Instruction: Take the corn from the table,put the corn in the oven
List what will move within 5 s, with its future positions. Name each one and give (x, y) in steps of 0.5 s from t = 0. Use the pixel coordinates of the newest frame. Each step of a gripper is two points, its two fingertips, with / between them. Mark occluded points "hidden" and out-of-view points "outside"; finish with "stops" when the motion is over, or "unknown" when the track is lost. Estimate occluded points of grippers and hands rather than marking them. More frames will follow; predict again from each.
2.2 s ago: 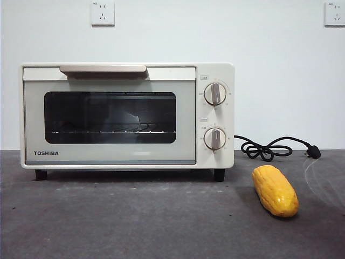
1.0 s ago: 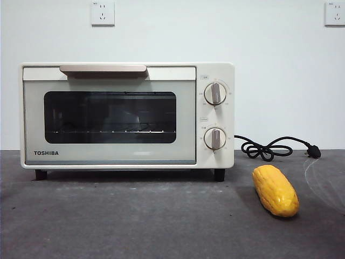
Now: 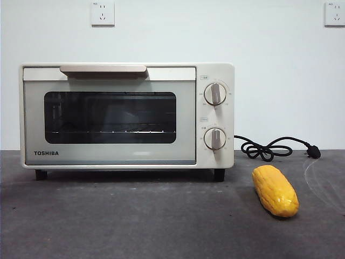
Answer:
yellow corn cob: (275, 191) (275, 191) (275, 191) (275, 191) (277, 191) (280, 192) (295, 167) (309, 105) (320, 66) (332, 47) (334, 44)
left gripper: outside outside outside outside outside outside outside outside outside (105, 59)/(108, 56) (100, 65)/(104, 63)
right gripper: outside outside (263, 78)/(312, 98) (248, 147)/(302, 156) (254, 173)/(299, 174) (264, 193)/(296, 187) (281, 172)/(308, 164) (294, 110)/(323, 102) (305, 71)/(333, 63) (318, 50)/(344, 42) (320, 47)/(344, 39)

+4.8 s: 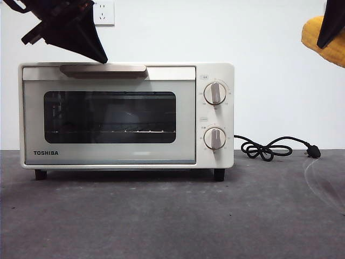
yellow corn cob: (334, 44) (334, 44) (334, 44) (322, 40) hidden hidden (93, 32) (82, 43) (88, 88) (114, 91) (128, 107)
oven door with glass window: (109, 115) (109, 115) (107, 117) (102, 160) (101, 175) stops
left gripper: (103, 63)/(107, 60) (96, 67)/(101, 65) (94, 69)/(99, 67) (84, 97)/(89, 95) (98, 52)/(102, 51) outside outside outside outside outside outside
right gripper: (320, 47)/(344, 39) (320, 47)/(344, 39) (320, 47)/(344, 39) (307, 42)/(337, 34) outside outside (84, 40)/(108, 30) (77, 56)/(94, 40) (88, 103)/(100, 85) (113, 104)/(124, 88) (127, 119)/(135, 102)

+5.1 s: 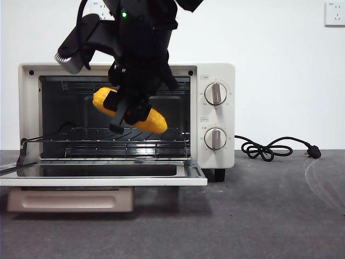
yellow corn cob: (130, 111) (127, 123) stops
left gripper: outside outside outside outside outside outside outside (48, 41)/(52, 38) (16, 92)/(20, 89) outside outside
right gripper: (129, 122)/(136, 106) (129, 130)/(142, 95) (126, 130)/(145, 89) (117, 109)/(141, 68) (115, 66)/(143, 31) outside outside outside outside outside outside

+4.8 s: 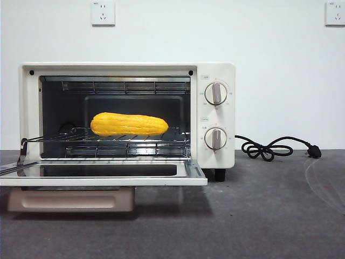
yellow corn cob: (128, 125) (130, 123) (132, 120) (135, 117) (136, 120) stops
oven door with glass window: (101, 175) (102, 171) (103, 157) (107, 122) (111, 115) stops
left gripper: outside outside outside (2, 105)/(5, 102) (7, 51)/(9, 48) outside (11, 31)/(15, 28) (15, 47)/(19, 43) outside outside outside

